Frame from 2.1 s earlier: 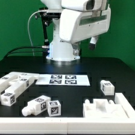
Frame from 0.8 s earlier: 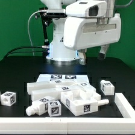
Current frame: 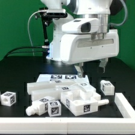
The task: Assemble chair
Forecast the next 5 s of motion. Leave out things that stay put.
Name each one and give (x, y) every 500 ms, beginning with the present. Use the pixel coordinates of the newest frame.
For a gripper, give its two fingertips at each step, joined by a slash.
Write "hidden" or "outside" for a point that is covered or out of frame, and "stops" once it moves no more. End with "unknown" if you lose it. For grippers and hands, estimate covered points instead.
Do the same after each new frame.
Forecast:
white chair seat: (81, 102) (81, 102) (81, 102) (82, 102) (84, 102) (88, 101) (92, 101) (94, 102) (104, 105) (107, 108) (107, 111)
gripper: (83, 76)/(99, 73) (85, 85)/(101, 81) (89, 101)/(104, 96) (90, 102)/(103, 97) (95, 100)/(97, 99) (102, 94)/(102, 94) (101, 94)/(101, 94) (99, 96)/(99, 96) (102, 99)/(102, 99) (102, 102)/(102, 102) (101, 106)/(101, 105)

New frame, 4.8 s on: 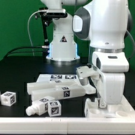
gripper: (102, 106)/(101, 105) (103, 109)/(99, 103) (102, 92)/(99, 86) (100, 90)/(107, 84) (106, 83)/(122, 80) (106, 81)/(127, 80) (106, 81)/(127, 80) (110, 81)/(130, 80) (105, 78)/(125, 78) (106, 82)/(124, 79) (103, 81)/(120, 80)

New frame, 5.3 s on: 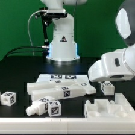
white chair leg: (107, 88) (107, 88) (107, 87) (107, 80) (107, 61) (113, 65) (123, 72) (118, 83) (119, 90) (122, 95) (124, 98)
gripper: (103, 82)/(120, 80) (100, 84)/(117, 86) (101, 86)/(115, 88) (103, 78)/(111, 79) (102, 59)/(111, 59) (108, 68)/(118, 67) (118, 71)/(128, 70) (110, 83)/(120, 82) (112, 85)/(122, 84) (117, 93)/(126, 91) (118, 98)/(128, 97)

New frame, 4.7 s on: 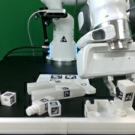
white chair leg: (124, 97) (124, 98) (124, 100) (124, 100) (125, 100) (128, 100) (123, 98) stops
gripper: (118, 95)/(128, 93) (118, 99)/(128, 97) (118, 98)/(127, 97) (111, 99)/(133, 96) (115, 98)/outside (122, 98)/outside (118, 96)/(131, 96) (121, 94)/(132, 95) (115, 95)/(134, 97) (108, 96)/outside (110, 94)/outside

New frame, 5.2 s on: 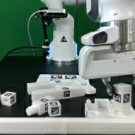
white chair leg: (122, 99) (122, 101) (121, 100) (122, 100) (122, 100) (123, 100) (123, 101) stops
gripper: (115, 93)/(130, 92) (117, 95)/(129, 95) (120, 93)/(128, 96) (113, 90)/outside (110, 91)/outside (114, 93)/(132, 92) (118, 92)/(130, 94) (120, 92)/(127, 95) (113, 92)/outside (111, 94)/outside (118, 94)/(130, 94)

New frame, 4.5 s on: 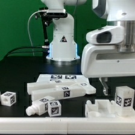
gripper: (111, 94)/outside (118, 94)/(130, 94) (120, 93)/(131, 95) (118, 93)/(131, 96) (109, 94)/outside (110, 96)/(134, 93) (117, 94)/(129, 94) (122, 93)/(131, 97) (120, 92)/(134, 98) (113, 94)/outside (111, 97)/outside

